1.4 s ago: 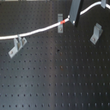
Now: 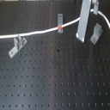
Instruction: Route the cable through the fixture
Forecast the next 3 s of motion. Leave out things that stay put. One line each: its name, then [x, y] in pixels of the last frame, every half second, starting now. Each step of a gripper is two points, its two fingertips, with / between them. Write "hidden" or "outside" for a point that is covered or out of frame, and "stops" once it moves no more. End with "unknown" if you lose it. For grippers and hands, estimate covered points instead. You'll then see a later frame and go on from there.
white cable with red band: [60, 27] [59, 28] [58, 28] [57, 29] [56, 29] [57, 29] [59, 27]
robot gripper: [95, 14]/[97, 12] [95, 20]/[96, 17] [94, 25]/[95, 22] [93, 29]/[94, 26] [92, 32]/[93, 29] [91, 30]/[92, 27] [89, 25]/[91, 22]

